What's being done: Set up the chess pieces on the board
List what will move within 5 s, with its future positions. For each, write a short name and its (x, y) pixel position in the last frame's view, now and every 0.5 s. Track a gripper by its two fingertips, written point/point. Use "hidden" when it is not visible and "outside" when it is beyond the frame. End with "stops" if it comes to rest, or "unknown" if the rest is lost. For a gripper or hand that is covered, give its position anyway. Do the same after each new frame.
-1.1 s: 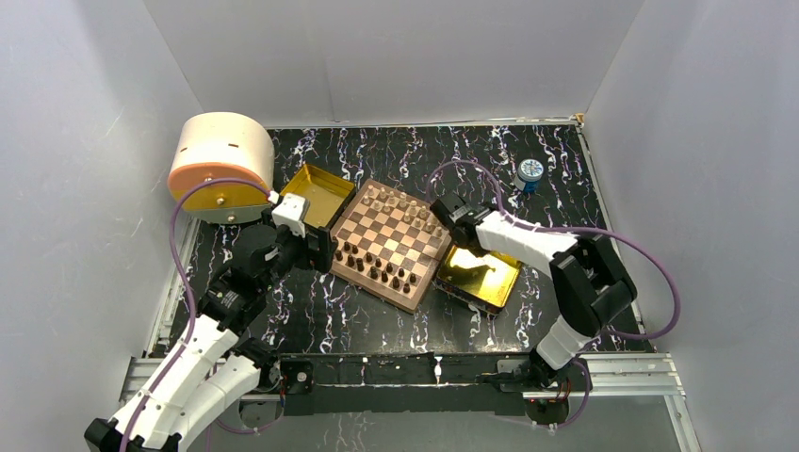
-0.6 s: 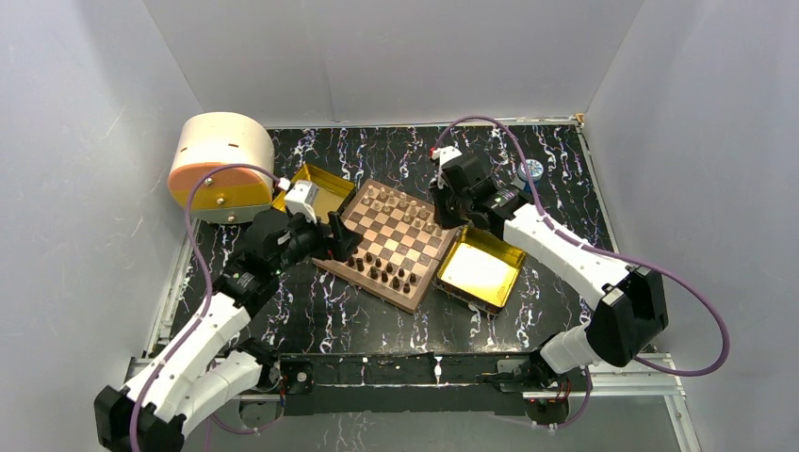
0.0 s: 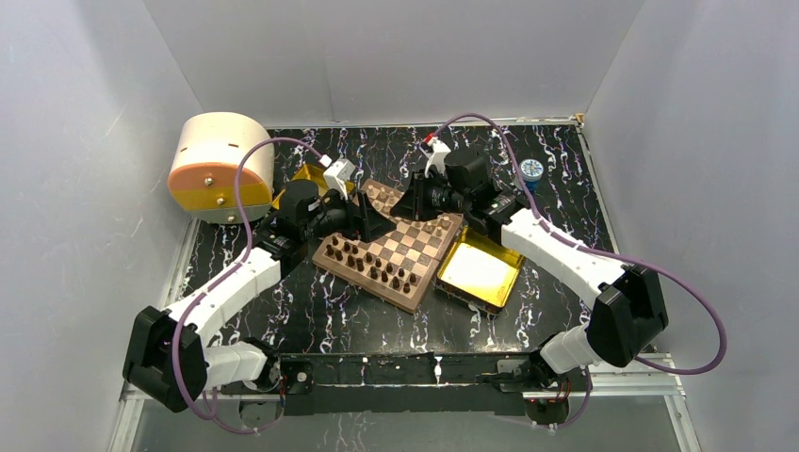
robot's left gripper: (378, 219)/(395, 224) (384, 218)/(395, 224) (387, 226)/(390, 229) (387, 238)/(389, 242) (387, 240)/(389, 244) (387, 241)/(389, 245) (375, 237)/(388, 251) (338, 228)/(366, 246) (292, 224)/(329, 236) (281, 223)/(320, 234) (278, 223)/(318, 233)
robot's right gripper: (392, 210)/(394, 209) (387, 210)/(388, 209) (386, 220)/(389, 220) (387, 229)/(393, 229) (389, 232)/(394, 232) (386, 234)/(390, 234) (390, 234)/(392, 234) (405, 210)/(408, 209) (403, 211)/(405, 211) (392, 209)/(395, 208) (397, 209)/(399, 208)

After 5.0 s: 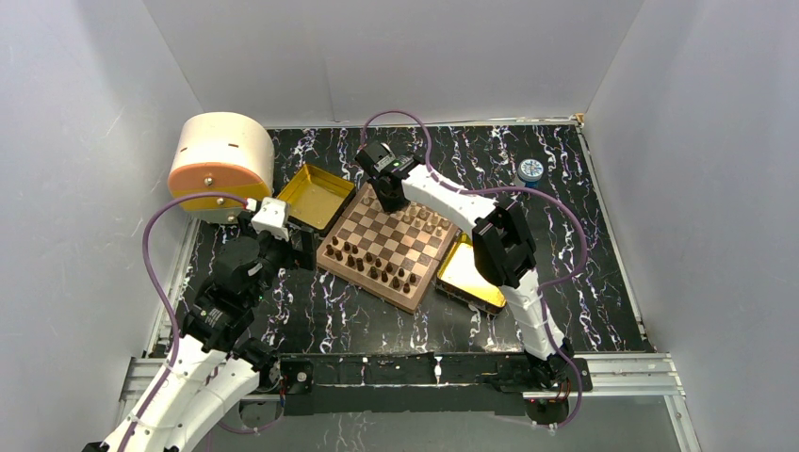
robot's left gripper: (278, 223)/(317, 233) (278, 223)/(317, 233) (278, 223)/(317, 233) (278, 223)/(317, 233) (278, 223)/(317, 233) (278, 223)/(317, 233) (279, 223)/(319, 233) (294, 221)/(332, 229) (304, 207)/(341, 211) (303, 229)/(336, 234) unknown
robot's right gripper: (397, 209)/(399, 208) (396, 212)/(399, 211) (396, 210)/(399, 209) (396, 210)/(398, 209) (395, 211)/(400, 208) (394, 211)/(400, 208) (392, 209)/(401, 205) (393, 201)/(411, 195) (410, 219)/(444, 211) (421, 227)/(454, 226) unknown

